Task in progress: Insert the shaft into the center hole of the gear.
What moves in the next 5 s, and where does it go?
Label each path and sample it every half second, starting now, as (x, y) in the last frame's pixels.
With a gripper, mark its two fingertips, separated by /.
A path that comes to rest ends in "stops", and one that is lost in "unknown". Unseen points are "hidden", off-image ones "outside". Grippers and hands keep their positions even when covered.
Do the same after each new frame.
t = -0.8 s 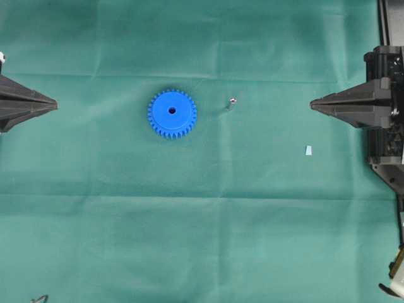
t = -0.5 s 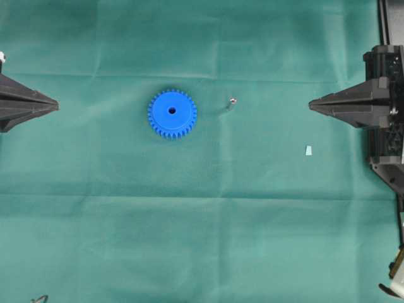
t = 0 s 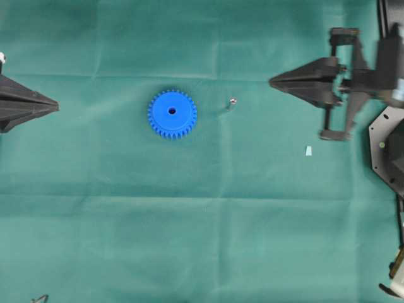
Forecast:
small metal shaft: (232, 104) (232, 104) (232, 104) (231, 99) (231, 95) (224, 91) (194, 92) (176, 96) (174, 103) stops
robot's right gripper: (275, 85)/(275, 81) (226, 115)/(232, 79) (222, 114)/(230, 83) (226, 106)/(229, 96) (227, 103)/(229, 97) (229, 91)/(231, 84) (188, 93)/(190, 86) (171, 97)/(173, 89) (170, 105)/(172, 98) stops

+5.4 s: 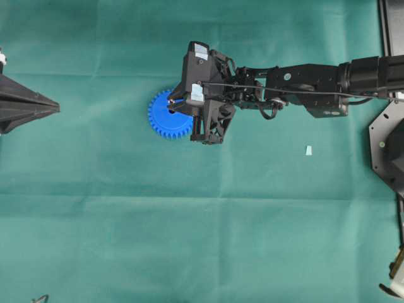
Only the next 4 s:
robot's right gripper: (167, 106)/(169, 100) (166, 106)/(168, 99) (163, 103)/(165, 96) (160, 103)/(162, 96) (161, 109)/(163, 103) (164, 111)/(165, 104) (165, 113)/(167, 106) (163, 120)/(169, 99) (160, 120)/(168, 83)

